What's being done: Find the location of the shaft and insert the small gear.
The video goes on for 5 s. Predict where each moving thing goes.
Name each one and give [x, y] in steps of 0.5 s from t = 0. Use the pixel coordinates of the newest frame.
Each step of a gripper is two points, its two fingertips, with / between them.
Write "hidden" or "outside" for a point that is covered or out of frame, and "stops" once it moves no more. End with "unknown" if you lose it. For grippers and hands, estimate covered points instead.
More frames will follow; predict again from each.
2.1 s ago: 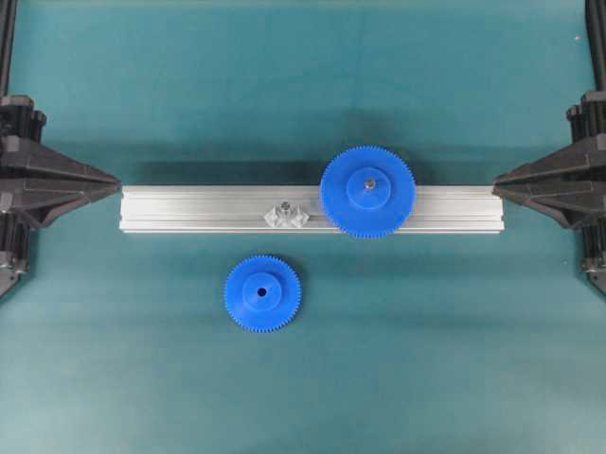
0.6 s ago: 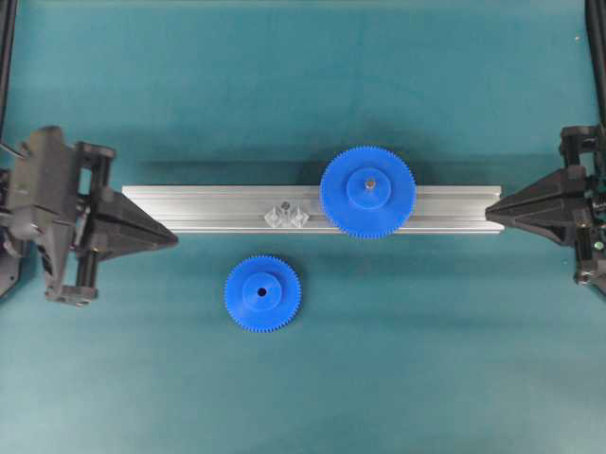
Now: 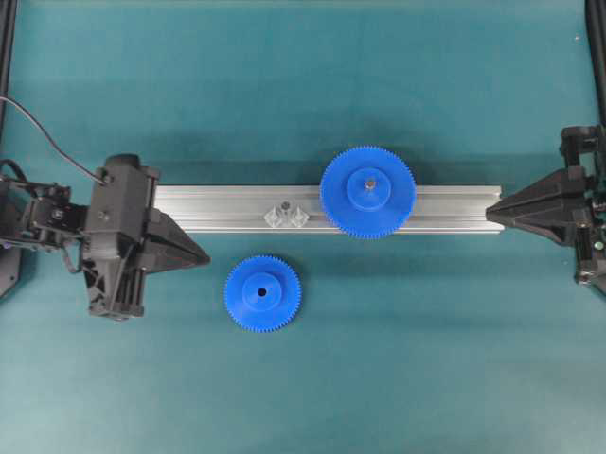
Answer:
left gripper: [210, 257]/[210, 261] [225, 261]/[225, 265] [242, 266]/[242, 270] [256, 271]/[256, 275] [263, 274]/[263, 278] [266, 275]/[265, 282] [266, 276]/[263, 288] [265, 276]/[262, 295] [267, 269]/[259, 309] stops

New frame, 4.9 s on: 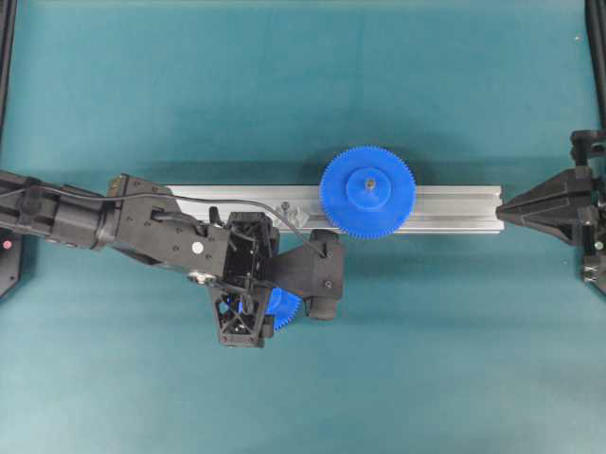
small blue gear: [262, 293] [262, 293] [262, 293] [262, 293] [258, 291] [254, 286] [259, 272] [266, 263] [274, 247] [277, 223] [286, 208]
left gripper: [266, 272]/[259, 313] [266, 272]/[259, 313] [266, 272]/[259, 313] [265, 275]/[259, 311] [262, 273]/[254, 308] [258, 268]/[251, 303] [261, 254]/[256, 289] [268, 244]/[263, 281] [276, 228]/[271, 265] [279, 204]/[275, 241] [288, 190]/[283, 226]

